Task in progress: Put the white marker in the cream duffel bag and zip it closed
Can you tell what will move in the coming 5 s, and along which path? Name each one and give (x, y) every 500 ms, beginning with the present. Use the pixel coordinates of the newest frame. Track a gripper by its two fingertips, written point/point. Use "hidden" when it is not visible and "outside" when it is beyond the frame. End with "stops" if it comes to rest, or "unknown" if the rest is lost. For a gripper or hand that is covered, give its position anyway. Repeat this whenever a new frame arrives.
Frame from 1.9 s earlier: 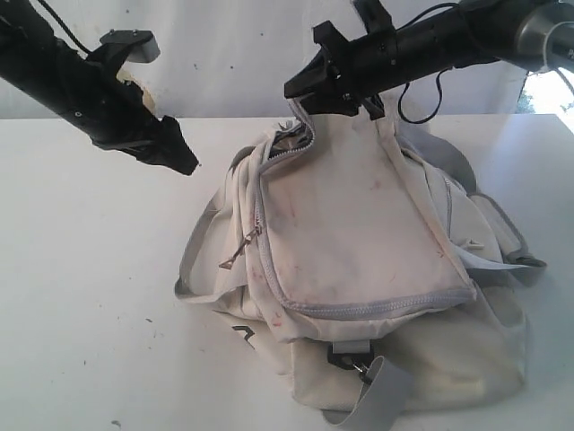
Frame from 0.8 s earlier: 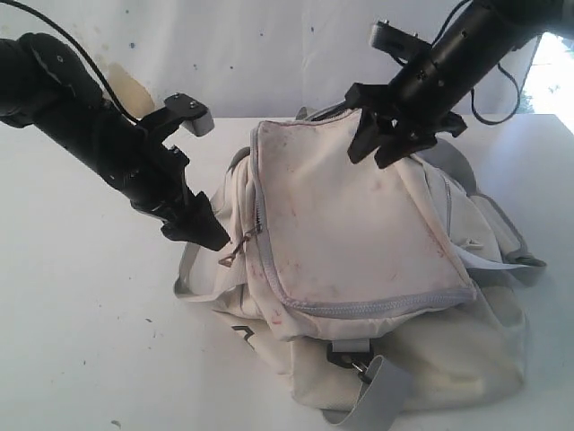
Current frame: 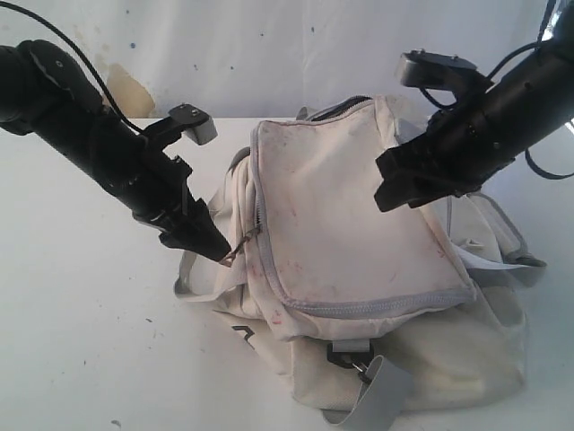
cream duffel bag: (361, 262) (361, 262) (361, 262) (354, 263) (347, 263) (350, 260) (352, 261) (365, 263) (376, 263) stops
robot's left gripper: (211, 234)/(229, 259) (213, 234)/(231, 260) (239, 246)/(250, 262) (244, 223)/(244, 223) (232, 220)/(232, 220) (240, 200)/(240, 200) (249, 196)/(249, 196) (221, 179)/(221, 179) (148, 153)/(148, 153) (205, 202)/(209, 212) (246, 215)/(256, 229)
robot's right gripper: (377, 205)/(406, 202) (336, 227)/(364, 218) (336, 225)/(364, 216) (308, 238)/(337, 226) (266, 236)/(306, 229) (235, 244)/(274, 226) (250, 247)/(265, 240) (296, 260)/(299, 258) (325, 267)/(328, 264) (309, 269)/(312, 266) (309, 269)/(312, 267)

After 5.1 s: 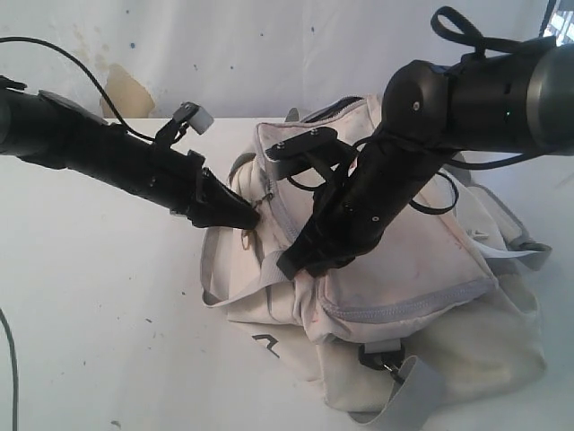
cream duffel bag: (377, 261) (377, 261) (377, 261) (377, 261) (376, 261) (374, 260) (357, 251) (338, 224) (310, 214) (296, 217) (293, 220)
robot's left gripper: (251, 212)/(260, 225) (262, 205)/(271, 218) (270, 208)/(277, 223) (267, 219)/(271, 228) (282, 227)/(283, 230) (247, 189)/(248, 189) (195, 165)/(195, 166) (162, 145)/(162, 145) (129, 158)/(130, 158) (121, 171)/(121, 171) (129, 175)/(130, 176)
robot's right gripper: (308, 269)/(312, 267) (308, 269)/(312, 267) (308, 269)/(312, 267) (308, 269)/(312, 267) (308, 269)/(312, 267) (313, 269)/(316, 266) (317, 264)/(320, 261) (375, 234)/(378, 231) (405, 199)/(409, 197) (384, 204)/(411, 192) (298, 183)/(336, 168)

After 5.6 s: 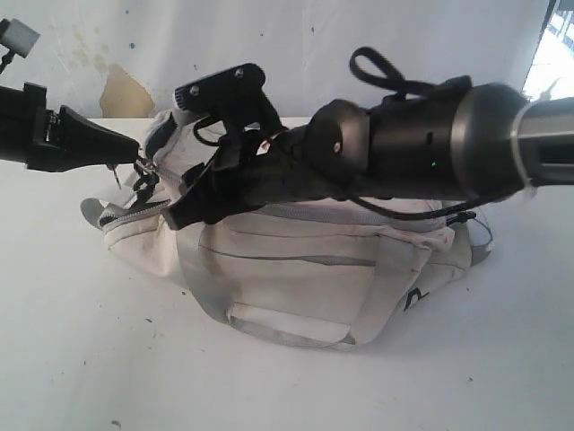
cream duffel bag: (289, 224) (284, 227) (280, 230) (255, 239) (258, 233) stops
robot's left gripper: (139, 153)/(139, 153) (129, 144)/(130, 144) (108, 118)/(109, 119) (104, 83)/(105, 84) (101, 103)/(121, 104) (45, 84)/(77, 84) outside outside outside outside outside
robot's right gripper: (182, 193)/(222, 171) (181, 204)/(185, 201) (178, 206)/(181, 202) (181, 236)/(184, 232) (206, 224)/(230, 206) (182, 192)/(243, 166) (334, 213)/(372, 203) (501, 209)/(502, 209) (505, 214)/(505, 214) (535, 216)/(535, 216) (549, 207)/(549, 207)

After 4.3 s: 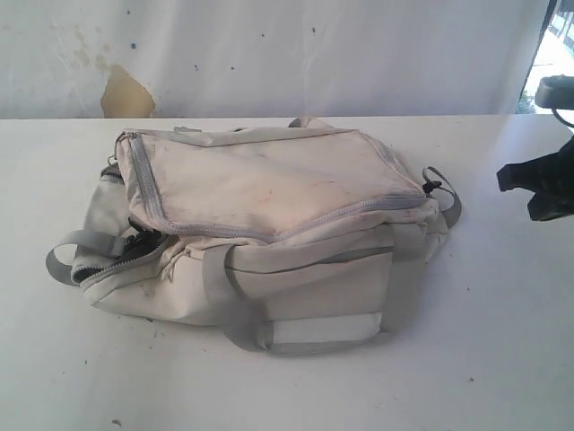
robot's right gripper: (532, 213)/(532, 213) (541, 216)/(542, 216) outside outside outside outside outside outside outside outside outside

